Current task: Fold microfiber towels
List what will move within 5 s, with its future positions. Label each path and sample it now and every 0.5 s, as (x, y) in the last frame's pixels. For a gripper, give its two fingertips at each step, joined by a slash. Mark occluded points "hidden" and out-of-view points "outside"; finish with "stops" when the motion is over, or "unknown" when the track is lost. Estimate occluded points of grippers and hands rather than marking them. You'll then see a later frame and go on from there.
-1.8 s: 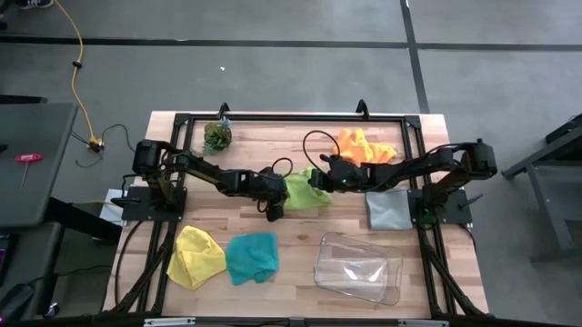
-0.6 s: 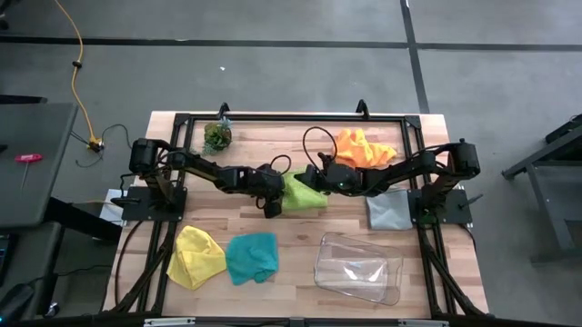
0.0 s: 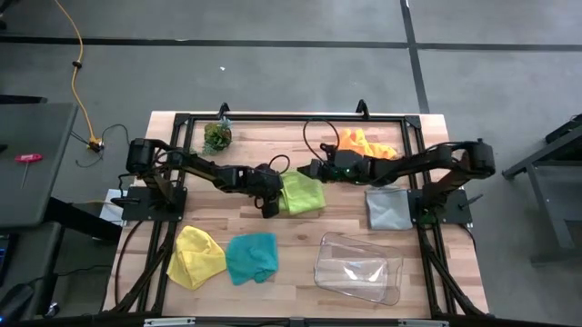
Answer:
green microfiber towel: (301, 193) (300, 193) (300, 193) (299, 193) (303, 195) (334, 199) (372, 203) (379, 206) (382, 207) (384, 208) (387, 208)
robot's left gripper: (280, 194)/(280, 194) (270, 184)/(270, 184) (271, 186)/(271, 186) (268, 190)/(268, 190) stops
robot's right gripper: (298, 170)/(304, 172) (320, 185)/(330, 184) (313, 186)/(324, 184) (306, 193)/(316, 190) (313, 191)/(314, 191) (343, 195)/(343, 195) (380, 200)/(380, 200) (395, 204)/(395, 204) (396, 205)/(396, 205) (400, 207)/(400, 207) (405, 208)/(405, 208)

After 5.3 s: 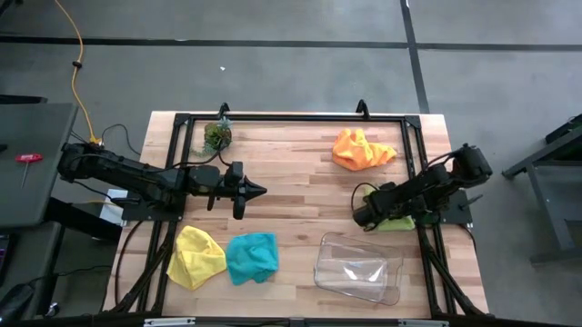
orange microfiber towel: (361, 151) (361, 151) (361, 151) (361, 151) (361, 151) (340, 161) (315, 177) (307, 183) stops
robot's left gripper: (267, 192)/(267, 192) (267, 192)/(267, 192) (269, 189)/(269, 189) (270, 187)/(270, 187) (269, 166)/(269, 166) (268, 168)/(268, 168) (261, 173)/(261, 173) (271, 168)/(272, 171) (292, 155)/(296, 163) (292, 161)/(294, 169) (287, 166)/(285, 174)
robot's right gripper: (403, 210)/(407, 209) (400, 203)/(412, 200) (330, 193)/(339, 187) (350, 168)/(358, 164) (370, 152)/(371, 152) (344, 160)/(344, 160) (302, 192)/(302, 192) (322, 166)/(322, 166) (328, 161)/(328, 161) stops

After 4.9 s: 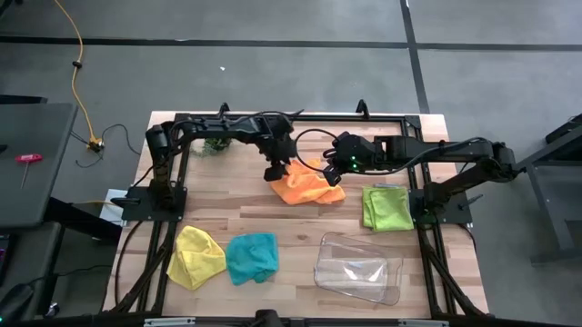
orange microfiber towel: (306, 183) (305, 181) (299, 168) (290, 164) (287, 176) (286, 177) (286, 177) (287, 179) (292, 183) stops
robot's left gripper: (289, 166)/(287, 175) (277, 167)/(277, 169) (277, 119)/(277, 119) (279, 184)/(279, 184) (279, 217)/(279, 217) (280, 217)/(280, 217) (280, 217)/(280, 217) (279, 212)/(279, 212) (270, 176)/(274, 187) (283, 191)/(286, 203) (294, 212)/(294, 220)
robot's right gripper: (328, 161)/(328, 161) (329, 158)/(329, 158) (332, 150)/(332, 150) (334, 146)/(334, 146) (322, 165)/(323, 164) (297, 173)/(305, 170) (299, 174)/(303, 173) (300, 170)/(300, 170) (320, 174)/(320, 174) (323, 190)/(323, 190) (321, 190)/(321, 190)

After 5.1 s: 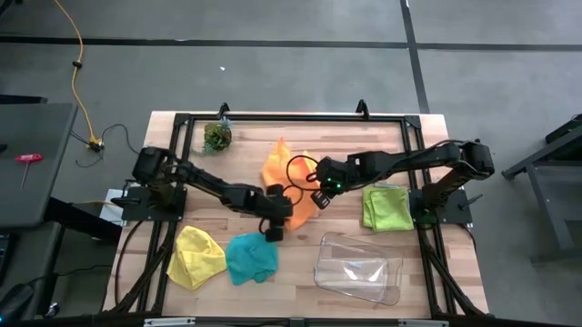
orange microfiber towel: (291, 183) (293, 173) (293, 177) (293, 180) (293, 180) (293, 180) (293, 180) (293, 180) (298, 176) (296, 154) (288, 122)
robot's left gripper: (288, 214)/(288, 218) (264, 192)/(264, 192) (249, 197)/(249, 197) (261, 204)/(262, 206) (290, 211)/(288, 222) (285, 215)/(282, 226) (280, 224)/(277, 232) (278, 225)/(277, 228) (276, 208)/(276, 208) (253, 126)/(253, 126) (246, 85)/(246, 85)
robot's right gripper: (321, 190)/(321, 190) (329, 188)/(329, 188) (329, 188)/(329, 188) (328, 189)/(328, 189) (327, 189)/(327, 189) (326, 188)/(326, 188) (326, 188)/(326, 188) (326, 188)/(326, 188) (329, 181)/(329, 181) (338, 135)/(338, 135) (347, 96)/(347, 96)

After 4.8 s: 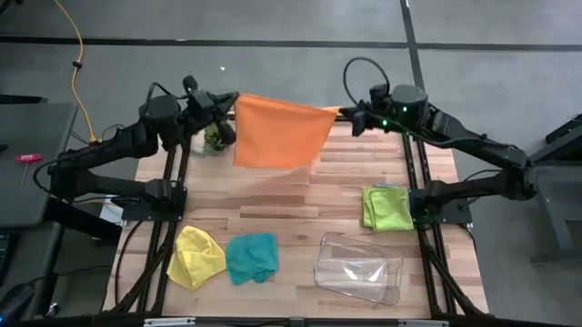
orange microfiber towel: (282, 130) (297, 110) (301, 123) (302, 148) (301, 167) (298, 174) (299, 168) (299, 166) (300, 163) (301, 166) (302, 170)
robot's left gripper: (238, 91)/(238, 91) (254, 71)/(254, 71) (255, 101)/(255, 101) (262, 159)/(262, 159) (258, 195)/(258, 195) (259, 194)/(259, 194) (255, 152)/(255, 152) (261, 143)/(261, 143) (265, 147)/(265, 147) (262, 183)/(262, 183) (261, 166)/(261, 166)
robot's right gripper: (340, 110)/(340, 110) (353, 85)/(353, 85) (348, 112)/(348, 112) (350, 163)/(350, 163) (344, 206)/(344, 206) (342, 204)/(342, 204) (340, 153)/(340, 153) (340, 151)/(340, 151) (341, 149)/(341, 149) (350, 194)/(350, 194) (351, 168)/(351, 168)

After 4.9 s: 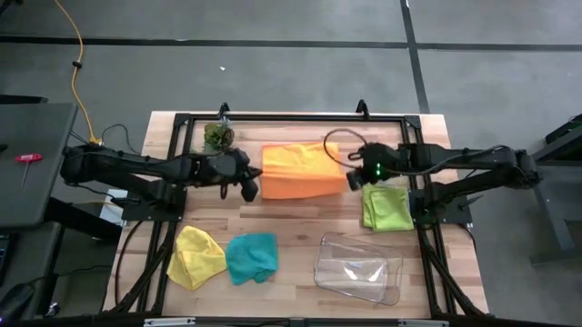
robot's left gripper: (262, 171)/(262, 171) (265, 157)/(265, 157) (261, 151)/(261, 151) (260, 149)/(261, 149) (254, 142)/(259, 146) (265, 130)/(271, 137) (285, 149)/(285, 150) (278, 167)/(279, 167) (264, 175)/(264, 175) (264, 183)/(264, 183) (265, 181)/(265, 181)
robot's right gripper: (350, 177)/(350, 177) (351, 157)/(351, 157) (345, 153)/(345, 153) (344, 151)/(344, 151) (342, 149)/(349, 148) (340, 144)/(349, 141) (345, 150)/(355, 146) (354, 166)/(365, 163) (347, 168)/(357, 168) (331, 173)/(341, 172) (330, 172)/(338, 169)

